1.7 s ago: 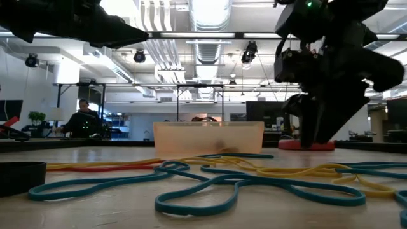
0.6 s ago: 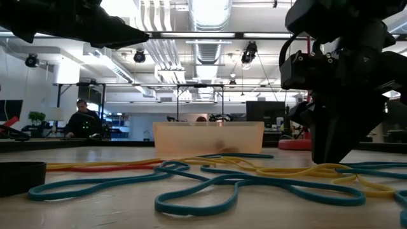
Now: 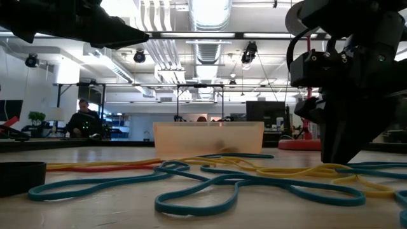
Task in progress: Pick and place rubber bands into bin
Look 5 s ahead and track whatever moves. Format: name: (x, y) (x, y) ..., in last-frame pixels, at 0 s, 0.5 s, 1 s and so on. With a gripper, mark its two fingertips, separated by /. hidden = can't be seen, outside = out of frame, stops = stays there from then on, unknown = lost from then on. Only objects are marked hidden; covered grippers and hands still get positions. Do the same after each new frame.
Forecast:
teal rubber band: (372, 165) (372, 165) (349, 152) (302, 129) (260, 99) (235, 91) (228, 104) (230, 123) hidden hidden hidden
robot's left gripper: (148, 37)/(144, 35) (148, 37)/(144, 34) (149, 37)/(144, 34) (149, 36)/(144, 34) (149, 36)/(144, 34) (149, 36)/(144, 33) (149, 36)/(144, 34) (148, 37)/(144, 35) (147, 39)/(142, 37) (151, 47)/(138, 43) (163, 106)/(148, 104)
robot's right gripper: (347, 185)/(340, 183) (341, 182)/(341, 182) (307, 130)/(307, 130) (265, 89)/(265, 89) (243, 55)/(243, 55) (228, 48)/(228, 48) (225, 70)/(225, 70) (234, 94)/(234, 94) (231, 99)/(232, 99) (257, 107)/(251, 110) (288, 94)/(280, 99)

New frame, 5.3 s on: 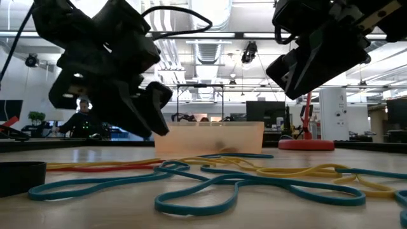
robot's left gripper: (164, 130)/(150, 131) (163, 136)/(150, 138) (163, 149)/(150, 153) (172, 156)/(159, 161) (161, 163)/(159, 164) (160, 153)/(160, 153) (160, 142)/(160, 142) (155, 146)/(155, 146) (158, 157)/(152, 159) (168, 149)/(160, 153) (178, 131)/(170, 133)
robot's right gripper: (297, 94)/(291, 97) (295, 92)/(290, 94) (289, 88)/(283, 90) (287, 86)/(282, 89) (288, 88)/(283, 91) (288, 89)/(283, 91) (289, 102)/(285, 104) stops

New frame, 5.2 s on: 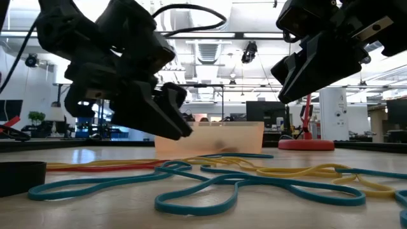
yellow rubber band: (209, 161) (209, 159) (209, 157) (210, 156) (211, 159) (212, 160) (212, 160) (213, 160) (213, 160) (215, 134) (217, 107)
teal rubber band: (109, 182) (118, 180) (126, 179) (132, 177) (131, 177) (131, 177) (131, 177) (131, 177) (131, 177) (134, 177) (137, 177)
robot's left gripper: (187, 131)/(179, 132) (195, 153)/(187, 156) (191, 156)/(191, 156) (198, 133)/(198, 133) (205, 93)/(205, 93) (201, 123)/(199, 123) (200, 139)/(196, 139) (201, 157)/(197, 158) (203, 157)/(202, 157) (208, 120)/(208, 120) (214, 82)/(214, 82)

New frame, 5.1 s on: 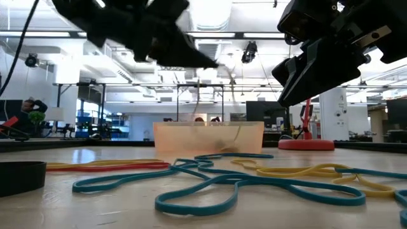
yellow rubber band: (218, 102) (213, 113) (208, 124) hidden hidden hidden hidden hidden hidden hidden hidden
robot's left gripper: (214, 68)/(214, 68) (203, 47)/(203, 47) (197, 84)/(197, 84) (198, 87)/(200, 88) (180, 52)/(178, 48) (164, 52)/(160, 47) stops
robot's right gripper: (286, 104)/(282, 106) (286, 104)/(282, 105) (286, 104)/(282, 105) (287, 106)/(283, 107) (317, 129)/(312, 131) (279, 127)/(277, 127) (324, 142)/(313, 146) (315, 129)/(303, 134) (319, 170)/(307, 172) (322, 173)/(311, 174) (319, 176)/(316, 176)

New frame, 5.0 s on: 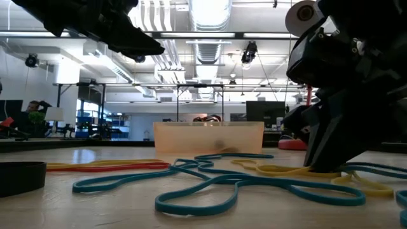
yellow rubber band: (333, 177) (340, 151) (296, 16) (266, 56) (236, 95) (218, 116) hidden hidden hidden hidden hidden
teal rubber band: (378, 170) (376, 160) (374, 177) stops
robot's left gripper: (163, 50)/(159, 46) (163, 51)/(159, 47) (163, 51)/(159, 46) (163, 50)/(159, 46) (163, 51)/(159, 47) (163, 51)/(159, 47) (162, 52)/(158, 48) (156, 65)/(150, 62) (145, 61)/(134, 54) (122, 55)/(99, 42) (141, 66)/(121, 56)
robot's right gripper: (319, 176)/(316, 176) (309, 124)/(308, 124) (285, 5)/(285, 5) (247, 41)/(247, 41) (222, 77)/(222, 77) (206, 96)/(206, 96) (199, 113)/(199, 112) (206, 115)/(205, 116) (221, 102)/(216, 105) (255, 55)/(248, 60) (284, 94)/(278, 96)

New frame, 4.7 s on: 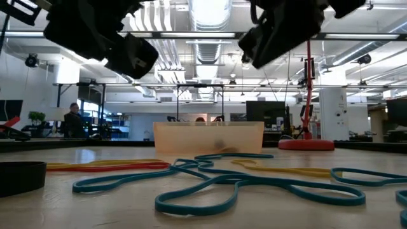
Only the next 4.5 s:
wide black rubber band: (16, 179) (16, 179) (16, 179) (16, 179) (16, 179) (21, 170) (35, 147) (48, 124) (123, 85) (200, 66)
robot's left gripper: (131, 67)/(109, 55) (136, 48)/(113, 32) (113, 88)/(82, 76) (90, 121)/(48, 115) (85, 142)/(41, 140) (88, 152)/(45, 153) (71, 171)/(45, 173) (83, 149)/(83, 149) (172, 42)/(172, 42) (204, 35)/(204, 35)
robot's right gripper: (263, 63)/(257, 67) (296, 117)/(290, 119) (308, 108)/(302, 109) (311, 91)/(305, 93) (311, 92)/(305, 94) (311, 92)/(305, 94) (310, 93)/(304, 95) (310, 93)/(304, 95) (312, 96)/(306, 98) (312, 98)/(306, 100)

